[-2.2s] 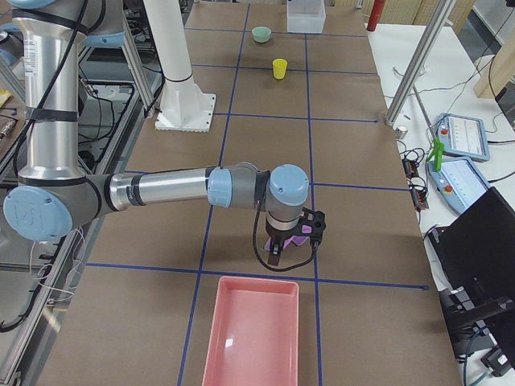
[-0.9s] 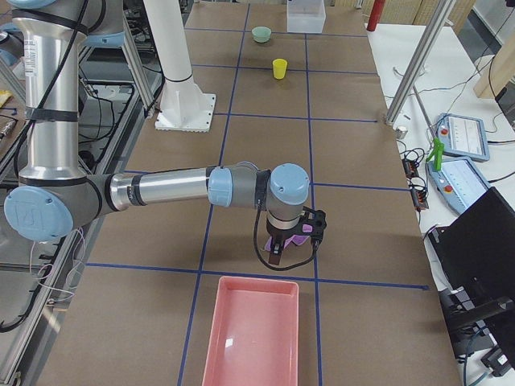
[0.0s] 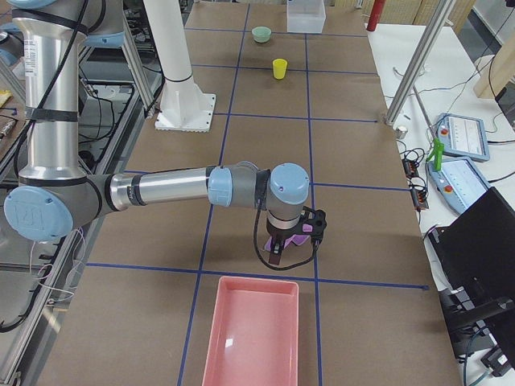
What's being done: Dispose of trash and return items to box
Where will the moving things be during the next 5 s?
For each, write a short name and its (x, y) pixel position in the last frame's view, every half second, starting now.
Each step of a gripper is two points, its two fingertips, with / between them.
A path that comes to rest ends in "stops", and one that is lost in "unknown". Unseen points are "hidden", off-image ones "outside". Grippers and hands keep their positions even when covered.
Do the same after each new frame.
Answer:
pale green bowl: (262, 34) (262, 34) (262, 34) (262, 34) (262, 34) (262, 34) (263, 35) (265, 34) (268, 28) (272, 22) hidden
left gripper: outside outside (269, 7)/(269, 5) (266, 13)/(266, 10) (262, 21)/(262, 18) (263, 25)/(263, 22) (264, 28)/(264, 26) (265, 30)/(265, 28) (268, 24)/(268, 22) (270, 18)/(270, 16) outside
right gripper: (274, 264)/(276, 251) (275, 262)/(277, 249) (276, 260)/(278, 247) (278, 257)/(280, 244) (280, 253)/(281, 240) (278, 253)/(280, 240) (277, 253)/(279, 240) (276, 252)/(279, 239) (278, 246)/(281, 234) (281, 241)/(283, 229) (292, 237)/(291, 226)

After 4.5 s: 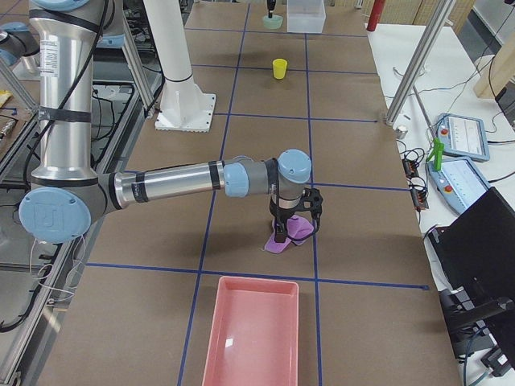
purple cloth: (288, 232) (288, 232) (288, 232) (292, 226) (297, 218) (304, 209) (304, 204) (296, 227) (285, 258) (274, 290) (266, 313)
pale green bowl: (272, 22) hidden hidden hidden hidden (307, 2) (305, 10) (304, 14) (303, 16) stops
left gripper: (270, 18)/(270, 16) outside outside outside outside outside (300, 10)/(300, 7) outside outside outside outside
right gripper: (280, 241)/(282, 229) (291, 237)/(291, 226) (302, 233)/(300, 223) (306, 223)/(303, 216) (307, 212)/(305, 210) (312, 204)/(310, 201) (309, 197)/(307, 195) (301, 221)/(300, 218) (291, 254)/(290, 251) (282, 287)/(281, 284) (277, 313)/(276, 310)

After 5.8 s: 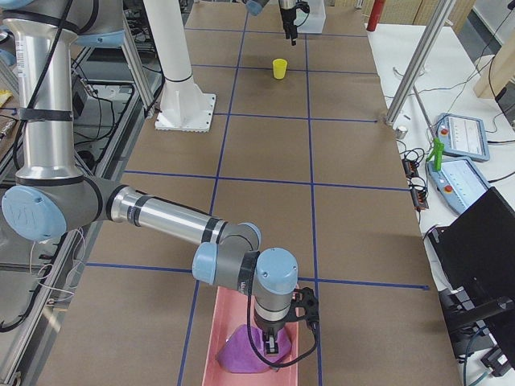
yellow cup: (279, 68) (279, 68) (279, 68) (279, 68) (284, 48) (288, 30) hidden hidden hidden (299, 0) (299, 2)
left gripper: (294, 45)/(288, 39) (288, 51)/(284, 46) (283, 57)/(281, 53) (278, 63)/(277, 60) (283, 42)/(282, 40) (287, 24)/(286, 22) outside outside outside outside outside
right gripper: (271, 353)/(270, 349) (280, 318)/(279, 312) (288, 284)/(288, 274) (296, 250)/(296, 237) (294, 226)/(294, 214) (291, 206)/(291, 195) (287, 210)/(288, 198) stops

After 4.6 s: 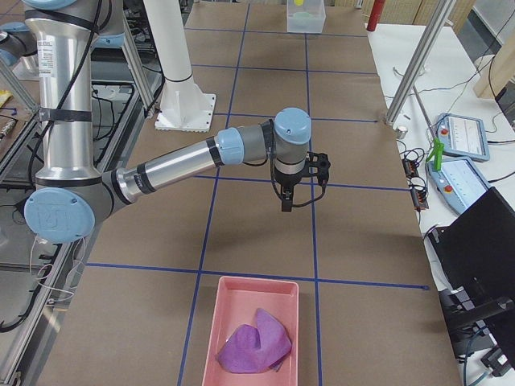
right gripper: (286, 211)/(287, 199) (286, 211)/(287, 199) (286, 212)/(287, 200) (284, 214)/(285, 202) (280, 222)/(281, 210) (273, 234)/(275, 221) (266, 251)/(269, 238) (263, 263)/(266, 250) (260, 272)/(263, 259) (259, 275)/(262, 262) (258, 276)/(261, 263)

